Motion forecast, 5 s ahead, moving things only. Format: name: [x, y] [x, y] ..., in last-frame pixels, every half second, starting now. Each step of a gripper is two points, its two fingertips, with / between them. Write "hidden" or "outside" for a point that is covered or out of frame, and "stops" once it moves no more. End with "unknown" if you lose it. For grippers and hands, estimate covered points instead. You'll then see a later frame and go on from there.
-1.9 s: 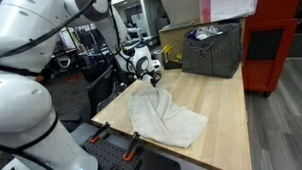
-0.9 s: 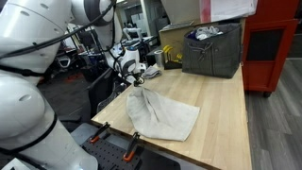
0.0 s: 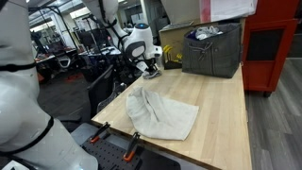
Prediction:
off-white towel: [159, 115] [159, 115] [159, 115] [159, 115] [159, 115] [159, 114] [160, 112] [161, 109] [164, 104] [170, 101] [174, 100]
gripper: [152, 75]/[152, 74] [174, 87]/[174, 87] [184, 102]/[182, 97] [180, 103]/[181, 94] [186, 110]/[190, 101] [191, 111]/[194, 105] [193, 107]/[193, 106] [192, 100]/[192, 100] [197, 93]/[197, 92] [212, 91]/[212, 91] [215, 93]/[214, 90]

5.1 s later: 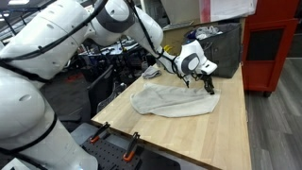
off-white towel: [174, 100] [172, 101] [172, 101] [172, 101] [172, 101] [172, 101] [172, 101] [172, 101] [172, 101] [174, 103] [178, 107]
gripper: [213, 93]/[213, 88] [203, 96]/[202, 86] [202, 95]/[201, 84] [203, 92]/[202, 80] [191, 98]/[192, 86] [196, 122]/[193, 108] [196, 121]/[191, 107] [193, 119]/[191, 108] [191, 114]/[191, 111] [199, 115]/[199, 114] [205, 120]/[203, 115]

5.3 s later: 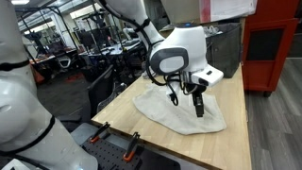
off-white towel: [181, 109] [181, 109] [181, 109] [181, 109] [181, 109] [180, 109] [178, 109] [174, 110] [170, 110] [167, 110] [167, 110]
gripper: [201, 116]/[198, 106] [173, 93]/[168, 82] [152, 89]/[145, 82] [149, 94]/[144, 90] [147, 99]/[147, 99] [140, 103]/[140, 103] [136, 103]/[136, 103] [130, 105]/[130, 105] [126, 109]/[126, 108] [120, 113]/[120, 113] [124, 100]/[124, 100]

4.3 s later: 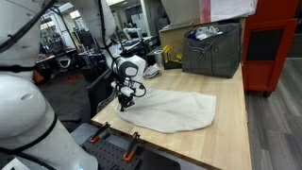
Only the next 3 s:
gripper: [122, 111]/[122, 111] [121, 109]/[121, 109] [130, 90]/[130, 90] [147, 75]/[147, 75] [156, 61]/[155, 61] [163, 54]/[155, 54] [164, 55]/[152, 55]

